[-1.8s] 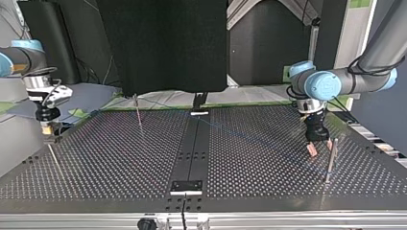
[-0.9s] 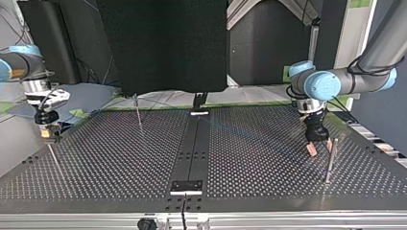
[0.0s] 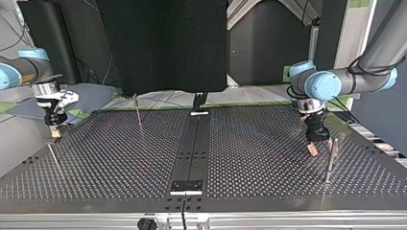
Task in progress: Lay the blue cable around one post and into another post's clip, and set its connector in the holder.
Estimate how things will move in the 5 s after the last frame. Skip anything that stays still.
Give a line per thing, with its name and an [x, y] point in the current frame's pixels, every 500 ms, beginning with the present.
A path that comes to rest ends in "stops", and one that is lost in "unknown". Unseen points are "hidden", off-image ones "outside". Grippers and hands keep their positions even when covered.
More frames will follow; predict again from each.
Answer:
robot's right gripper: [60, 130] [54, 131] [55, 132] [52, 133] stops

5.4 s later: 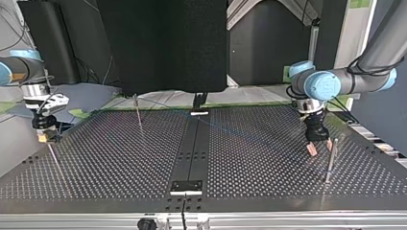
robot's left gripper: [320, 148] [320, 148] [320, 147] [317, 140] [319, 136] [320, 129] [319, 128] [347, 133] [364, 153] [345, 148] [334, 136]

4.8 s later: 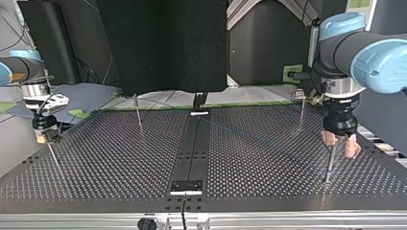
robot's left gripper: [340, 140] [334, 138] [334, 138] [333, 135] [334, 134] [334, 134] [334, 134] [334, 133] [297, 121] [264, 100] [240, 75]

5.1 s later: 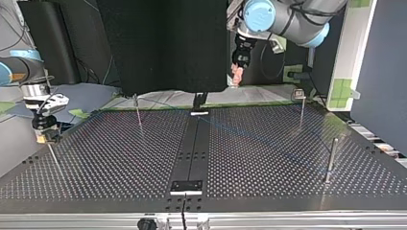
robot's left gripper: [237, 71] [226, 49] [229, 41] [227, 48] [227, 54] [237, 58] [239, 62] stops

